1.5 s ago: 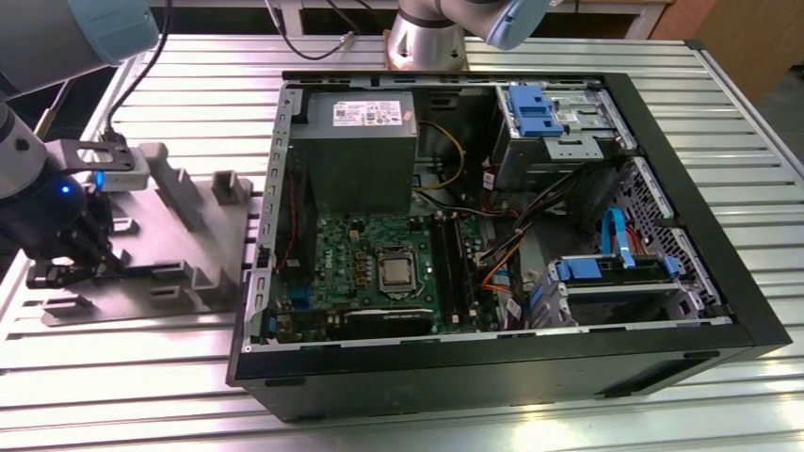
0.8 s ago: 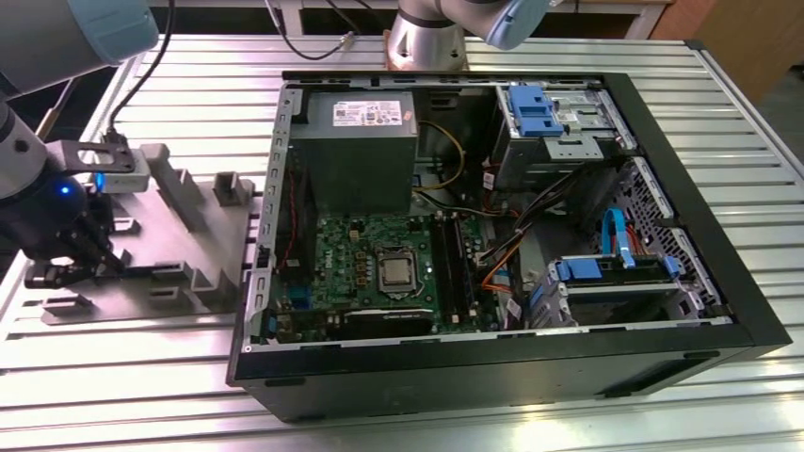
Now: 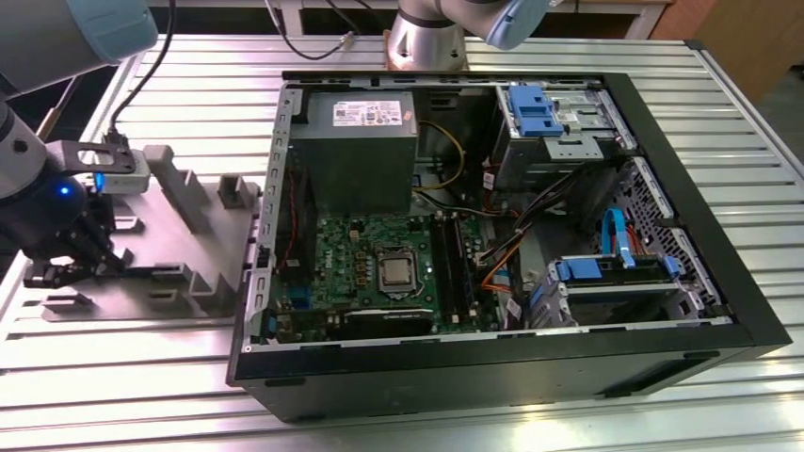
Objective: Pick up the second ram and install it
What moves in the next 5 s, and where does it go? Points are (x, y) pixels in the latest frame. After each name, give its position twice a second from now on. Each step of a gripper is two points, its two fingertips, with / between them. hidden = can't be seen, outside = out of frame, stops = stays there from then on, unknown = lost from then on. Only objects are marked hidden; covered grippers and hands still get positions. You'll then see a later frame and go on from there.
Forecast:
RAM stick: (127, 272) (127, 272) (127, 271) (127, 271) (127, 270) (127, 270) (127, 270) (123, 267) (115, 261) (105, 252) (95, 241)
gripper: (116, 293)/(116, 294) (114, 292)/(114, 293) (114, 292)/(114, 293) (114, 292)/(114, 293) (114, 292)/(114, 293) (114, 292)/(114, 293) (114, 292)/(114, 293) (112, 290)/(112, 291) (105, 284)/(104, 285) (95, 275)/(94, 276) (84, 266)/(84, 267)

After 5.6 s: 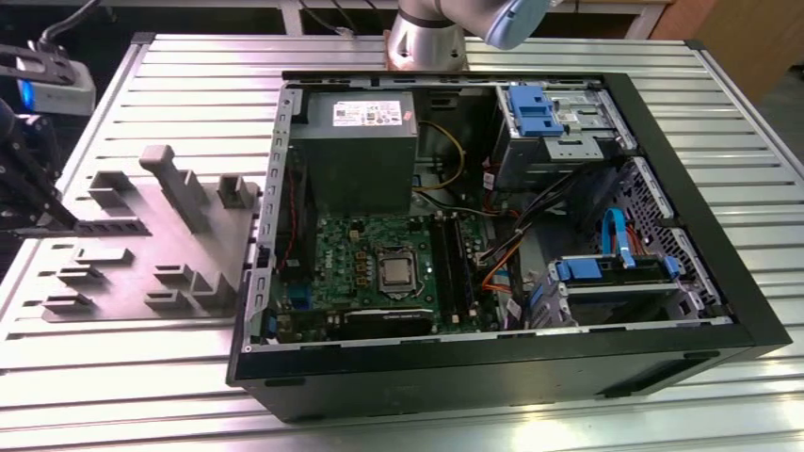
RAM stick: (82, 229) (81, 228) (80, 227) (75, 225) (68, 219) (59, 209) (46, 197) (34, 184) (20, 167) (14, 159) (12, 156)
gripper: (69, 253)/(68, 254) (65, 250)/(65, 251) (65, 250)/(65, 251) (65, 250)/(64, 251) (57, 243)/(56, 244) (47, 235)/(46, 236) (34, 223)/(33, 224) (19, 210)/(18, 211) (1, 195)/(0, 196) outside outside

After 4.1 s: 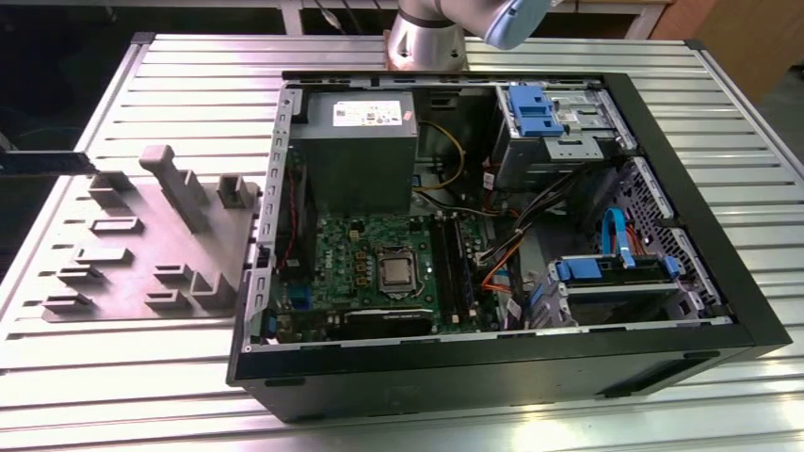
RAM stick: (18, 163) (14, 158) (12, 156) (15, 156) (22, 156) (30, 156) (42, 156) (59, 156) (80, 156) (101, 156) (119, 156)
gripper: outside outside outside outside (3, 181)/(3, 182) (15, 180)/(14, 182) (28, 180)/(27, 182) (45, 180)/(44, 181) (65, 180)/(64, 181) (89, 179)/(88, 181) (108, 179)/(107, 180)

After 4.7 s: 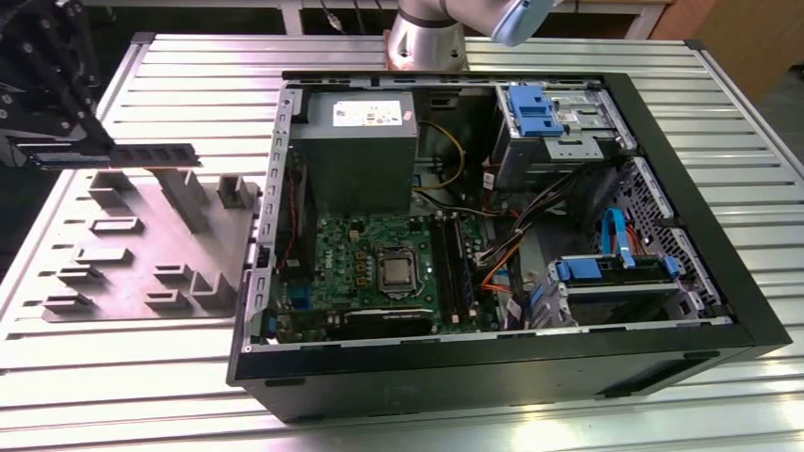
RAM stick: (109, 156) (126, 156) (143, 156) (160, 156) (177, 156) (199, 155) (222, 155) (244, 155) (268, 154) (292, 154) (316, 154)
gripper: (98, 179)/(97, 181) (115, 179)/(114, 180) (131, 179)/(130, 180) (145, 178)/(144, 180) (164, 178)/(164, 179) (185, 177)/(185, 179) (206, 177)/(205, 178) (228, 176)/(228, 177) (251, 176)/(251, 177) (275, 175)/(275, 176) (300, 174)/(300, 175)

